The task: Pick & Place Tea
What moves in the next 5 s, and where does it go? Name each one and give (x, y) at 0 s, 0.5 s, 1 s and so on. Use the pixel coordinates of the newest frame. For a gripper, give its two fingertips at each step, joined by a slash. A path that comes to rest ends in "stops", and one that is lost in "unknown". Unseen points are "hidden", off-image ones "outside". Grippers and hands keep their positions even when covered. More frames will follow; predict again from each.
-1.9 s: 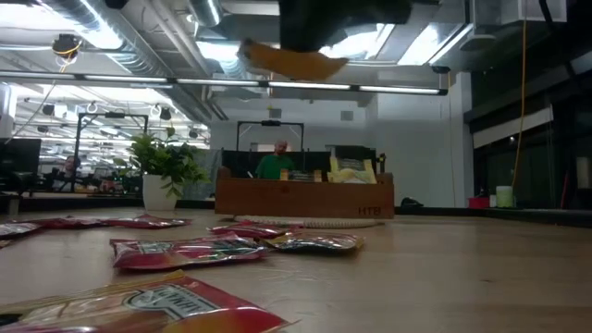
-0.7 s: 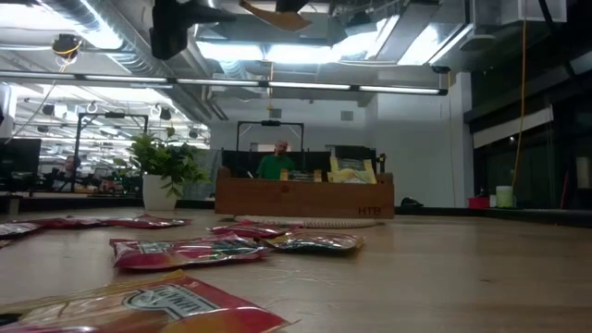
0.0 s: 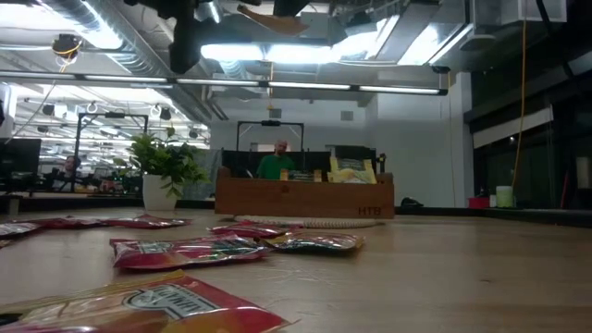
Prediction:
orange tea packet: (274, 20) (272, 22) (267, 36) (264, 66) (276, 105) (290, 135) (290, 159) (295, 182) (296, 187) stops
robot's left gripper: (253, 39)/(259, 7) (259, 23)/(259, 22) (257, 30)/(257, 30) (252, 57)/(252, 57) (273, 93)/(273, 92) (288, 122)/(288, 122) (287, 149)/(287, 149) (291, 152)/(291, 150) (292, 151)/(292, 147) (297, 78)/(297, 67) (263, 37)/(260, 20)
robot's right gripper: (276, 28)/(276, 28) (274, 27)/(278, 29) outside outside outside outside outside outside outside outside outside/(345, 9)

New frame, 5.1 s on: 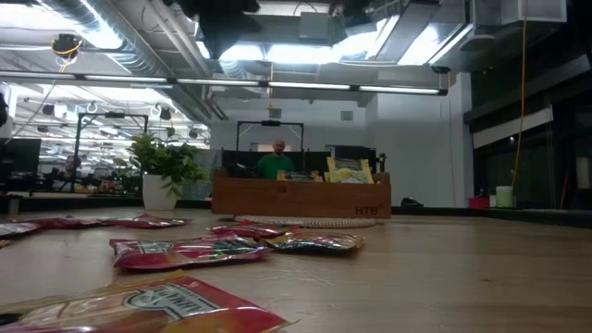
robot's left gripper: (259, 27)/(256, 9) outside outside outside outside outside outside outside (238, 5)/outside stops
robot's right gripper: outside/(346, 20) (325, 27)/(349, 65) (303, 60)/(332, 94) (296, 58)/(327, 92) (297, 56)/(328, 91) (281, 80)/(315, 114) (315, 175)/(328, 186) (355, 195)/(321, 193) (366, 253)/(326, 237) (350, 265)/(322, 248) (322, 252)/(322, 251)

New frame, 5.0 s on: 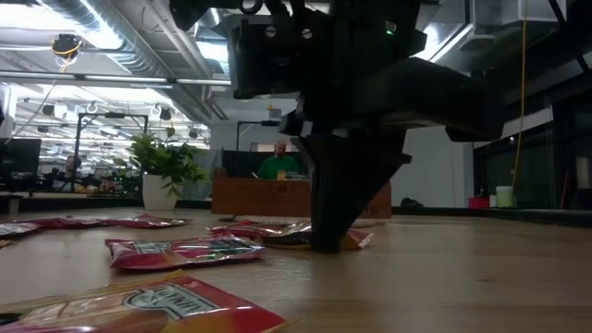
orange tea packet: (315, 238) (279, 153) hidden hidden hidden hidden hidden hidden hidden hidden hidden
robot's left gripper: (238, 5)/outside (237, 3)/outside outside outside outside outside outside outside outside outside outside
robot's right gripper: (322, 252)/(322, 251) (280, 132)/(280, 132) outside outside outside outside outside outside outside outside outside

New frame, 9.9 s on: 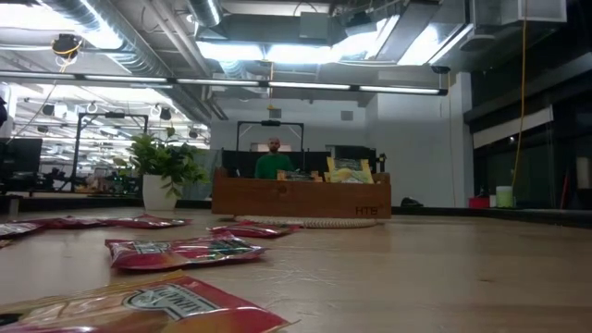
orange tea packet: hidden hidden hidden (320, 32) (316, 80) (304, 138) (296, 170) (299, 188) stops
robot's left gripper: outside outside outside (288, 8)/(288, 8) (295, 81)/(295, 81) (286, 136)/(286, 136) (280, 152)/(280, 152) (287, 150)/(286, 146) (294, 53)/(292, 42) outside outside

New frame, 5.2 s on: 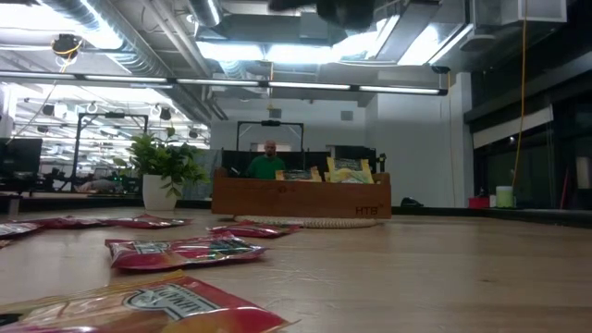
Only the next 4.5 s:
robot's left gripper: outside outside outside outside outside outside outside (139, 6)/outside (136, 13)/outside (132, 51)/(132, 32)
robot's right gripper: outside/(272, 17) outside/(248, 70) (224, 129)/(285, 182) (183, 89)/(248, 148) (143, 40)/(208, 111) (154, 139)/(220, 184) (227, 164)/(235, 170) (247, 184)/(247, 184) (270, 186)/(270, 186) (244, 208)/(244, 208)

